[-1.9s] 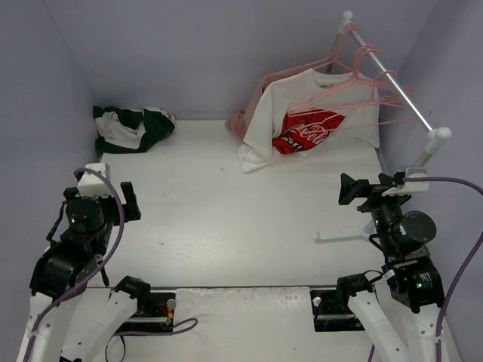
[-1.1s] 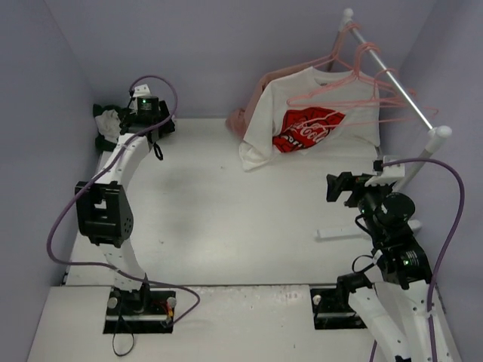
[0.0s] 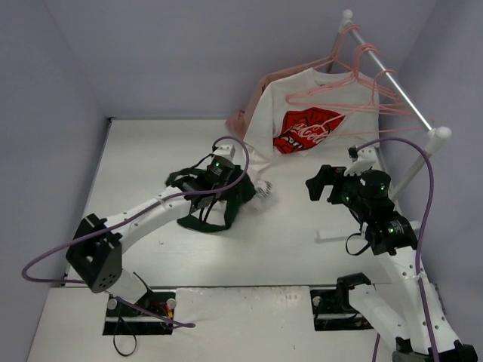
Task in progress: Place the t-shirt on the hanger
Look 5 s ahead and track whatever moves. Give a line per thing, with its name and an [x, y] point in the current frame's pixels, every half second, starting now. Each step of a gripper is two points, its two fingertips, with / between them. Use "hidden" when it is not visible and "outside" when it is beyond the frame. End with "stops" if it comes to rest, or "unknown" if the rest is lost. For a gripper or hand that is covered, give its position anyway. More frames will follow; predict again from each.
white t-shirt with green sleeves: [219, 199] [251, 225] [266, 238] [265, 237] [264, 236] [229, 183] [211, 128] [212, 181] stops
robot's left gripper: [226, 189]/[237, 189] [204, 206]/[221, 206] [202, 250]/[219, 246] [216, 258]/[226, 254] [221, 256]/[221, 256] [185, 184]/[185, 184] [162, 126]/[162, 126] [172, 241]/[187, 239] [180, 229]/[196, 227] [178, 223]/[193, 220] [181, 223]/[195, 220]
robot's right gripper: [307, 181]/[333, 181] [293, 192]/[318, 187] [254, 211]/[276, 200] [229, 191]/[241, 182] [221, 209]/[227, 202] [228, 157]/[228, 157] [251, 111]/[252, 110] [256, 232]/[270, 220] [249, 215]/[263, 211] [215, 205]/[225, 196] [227, 237]/[233, 229]

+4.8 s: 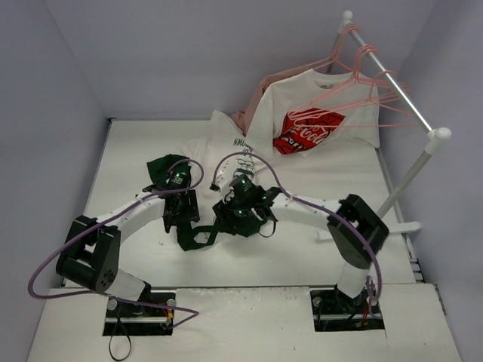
robot's left gripper: [180, 223]/[195, 220] [184, 218]/[198, 215] [177, 216]/[192, 214] [174, 225]/[189, 224] [181, 236]/[195, 237] [178, 237]/[192, 238] [180, 237]/[194, 238] [191, 236]/[204, 238] [191, 237]/[205, 239] [187, 231]/[200, 234] [196, 228]/[196, 228]
robot's right gripper: [222, 230]/[228, 223] [246, 251]/[254, 245] [265, 214]/[277, 213] [255, 184]/[266, 182] [237, 182]/[252, 176] [233, 218]/[249, 213] [260, 230]/[278, 228] [259, 232]/[273, 231] [262, 233]/[267, 233] [270, 234]/[270, 234] [271, 231]/[271, 231]

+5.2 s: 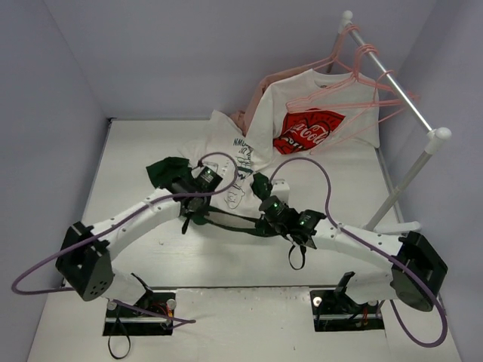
white t-shirt with green sleeves: [215, 179] [211, 199] [206, 218] [204, 221] stops
robot's left gripper: [197, 210]/[197, 210] [160, 134]/[160, 134] [177, 187]/[177, 187] [197, 192]/[197, 192] [195, 192]/[195, 192] [195, 194]/[195, 194] [193, 197]/[193, 197] stops
robot's right gripper: [268, 222]/[268, 222] [253, 136]/[253, 136] [255, 187]/[255, 187] [255, 193]/[271, 190] [295, 141]/[320, 151] [324, 120]/[343, 136] [324, 113]/[340, 131] [330, 119]/[335, 124] [345, 129]/[345, 129] [344, 128]/[348, 133] [345, 133]/[347, 134]

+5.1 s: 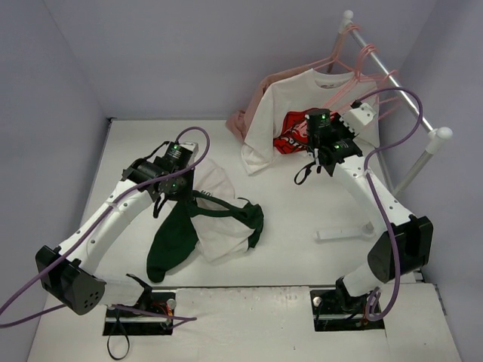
pink hanger: [373, 109] [373, 110] [365, 122] [334, 160] [302, 185] [272, 190] [252, 198] [244, 204] stops
robot's left gripper: [189, 198]/[189, 198] [189, 198]/[189, 198] [188, 197]/[188, 197] [187, 197]/[187, 197] [184, 191]/[184, 191] [183, 181]/[183, 181] [186, 178]/[186, 178] [191, 181]/[191, 181] [178, 180]/[178, 180] [175, 179]/[175, 179] [172, 184]/[172, 184]
robot's right gripper: [346, 134]/[346, 134] [352, 129]/[352, 129] [343, 143]/[343, 143] [320, 180]/[320, 180] [301, 195]/[301, 195] [280, 213]/[280, 213] [273, 215]/[273, 215] [266, 220]/[266, 220] stops

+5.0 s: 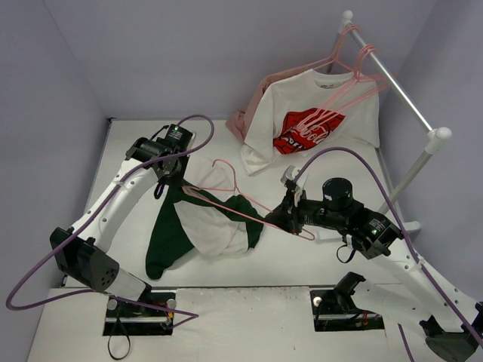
white t-shirt with green sleeves: [202, 217] [202, 217] [201, 196] [188, 177] [186, 182] [186, 181] [193, 156] [201, 139] [202, 152] [201, 147] [196, 142]
pink hanger: [242, 204] [239, 201] [228, 176] [218, 152] [219, 158] [222, 157] [221, 125] [245, 117] [236, 134] [228, 122] [225, 116]
robot's left gripper: [172, 183]/[172, 183] [182, 187]/[182, 187] [187, 153]/[187, 153] [179, 122]/[179, 122] [190, 146]/[190, 146] [184, 136]/[184, 136] [196, 100]/[196, 100] [198, 104]/[198, 104] [201, 96]/[201, 96] [215, 101]/[215, 101] [216, 94]/[216, 94]
robot's right gripper: [264, 218]/[264, 218] [261, 215]/[261, 215] [248, 198]/[248, 198] [237, 170]/[237, 170] [240, 181]/[240, 181] [241, 175]/[241, 175] [234, 140]/[234, 140] [259, 134]/[259, 134] [250, 151]/[250, 151] [240, 140]/[240, 140] [234, 136]/[234, 136]

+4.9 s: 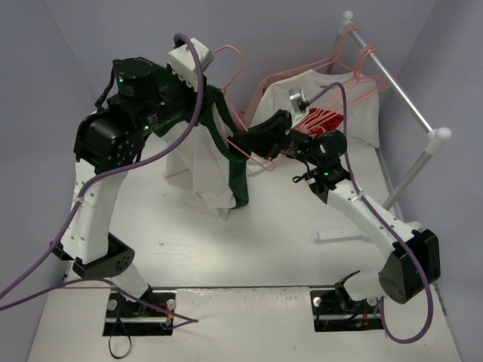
white t-shirt with green sleeves: [196, 142] [195, 140] [197, 148] [193, 154] [190, 162] [186, 167] [176, 178] [168, 189] [163, 194] [164, 196] [165, 204]
pink hanger: [225, 116] [224, 115] [222, 121] [217, 130] [214, 138] [212, 143] [200, 146] [185, 152] [178, 155] [178, 158] [177, 170]
robot's left gripper: [216, 95]/[216, 95] [217, 92]/[217, 92] [213, 93]/[218, 97] [188, 89]/[204, 104] [180, 102]/[192, 119] [193, 125]/[195, 130] [188, 141]/[188, 141] [166, 150]/[166, 150] [161, 153]/[161, 153] [161, 156]/[161, 156] [159, 171]/[159, 171]
robot's right gripper: [234, 137]/[234, 137] [234, 136]/[234, 136] [234, 140]/[234, 140] [232, 146]/[232, 146] [231, 154]/[231, 154] [231, 159]/[231, 159] [234, 160]/[234, 154] [244, 150]/[252, 145] [216, 181]/[224, 179] [216, 185]/[218, 185] [238, 172]/[238, 172]

